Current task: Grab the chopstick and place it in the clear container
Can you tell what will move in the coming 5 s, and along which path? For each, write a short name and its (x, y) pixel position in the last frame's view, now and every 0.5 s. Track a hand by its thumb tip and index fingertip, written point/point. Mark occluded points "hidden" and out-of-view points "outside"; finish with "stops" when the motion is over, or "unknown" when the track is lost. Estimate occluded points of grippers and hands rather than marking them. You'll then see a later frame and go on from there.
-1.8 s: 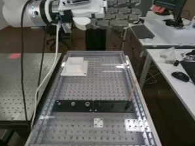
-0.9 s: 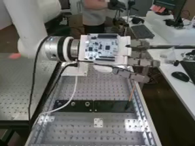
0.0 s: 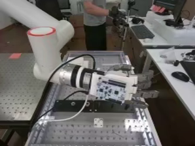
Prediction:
wooden chopstick: hidden (133, 90) (133, 90) (133, 90) (133, 90) (132, 90) (132, 90) (131, 90) (132, 90) (135, 84) (138, 69)
five-fingered robot hand: (132, 68)/(151, 74) (128, 74)/(147, 80) (128, 79)/(144, 83) (129, 83)/(141, 85) (131, 84)/(139, 85) (131, 85)/(136, 86) (131, 85)/(136, 85) (130, 86)/(134, 86) (132, 86)/(135, 86) (134, 81)/(138, 81) (137, 68)/(142, 68)
human hand, in black glove on the left: (122, 15)/(126, 17) (122, 19)/(126, 22) (123, 21)/(126, 24) (124, 22)/(127, 25) (124, 23)/(127, 25) (125, 23)/(127, 25) (125, 23)/(127, 25) (125, 23)/(127, 25) (125, 22)/(127, 24) (126, 17)/(128, 18) (126, 8)/(128, 9)

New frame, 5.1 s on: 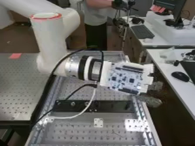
wooden chopstick: (139, 65) hidden hidden (119, 51) (119, 55) (118, 59) (117, 61) (116, 63) (115, 65) (114, 67) (113, 67)
five-fingered robot hand: (138, 65)/(143, 65) (127, 43)/(132, 43) (119, 43)/(123, 42) (118, 50)/(121, 50) (118, 54)/(121, 53) (118, 58)/(122, 57) (117, 59)/(121, 58) (117, 60)/(122, 59) (116, 58)/(124, 57) (116, 55)/(127, 54) (116, 36)/(131, 38)
human hand, in black glove on the left: (126, 6)/(128, 7) (120, 3)/(122, 5) (117, 6)/(120, 7) (117, 9)/(119, 10) (117, 10)/(119, 12) (117, 12)/(119, 13) (117, 12)/(119, 13) (117, 11)/(119, 13) (119, 8)/(122, 9) (120, 5)/(124, 6) outside

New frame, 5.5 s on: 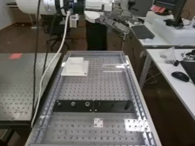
five-fingered robot hand: (116, 12)/(136, 19) (107, 5)/(124, 12) (105, 2)/(122, 9) (106, 3)/(124, 10) (108, 3)/(126, 11) (108, 4)/(126, 12) stops
human hand, bare on the right: outside (122, 25)/(125, 26) (135, 32)/(142, 32) (135, 33)/(143, 33) (135, 33)/(142, 33) (135, 33)/(143, 32) (135, 33)/(142, 33) (135, 33)/(143, 32) (136, 33)/(143, 33) (135, 32)/(142, 31) (134, 30)/(137, 31)

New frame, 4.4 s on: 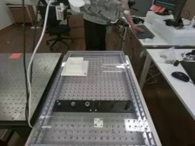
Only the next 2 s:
five-fingered robot hand: (108, 3)/(127, 10) (109, 4)/(127, 11) (108, 2)/(127, 9) (105, 1)/(124, 7) (103, 0)/(121, 5)
human hand, bare on the right: (136, 33)/(143, 32) (134, 30)/(137, 31) outside outside outside

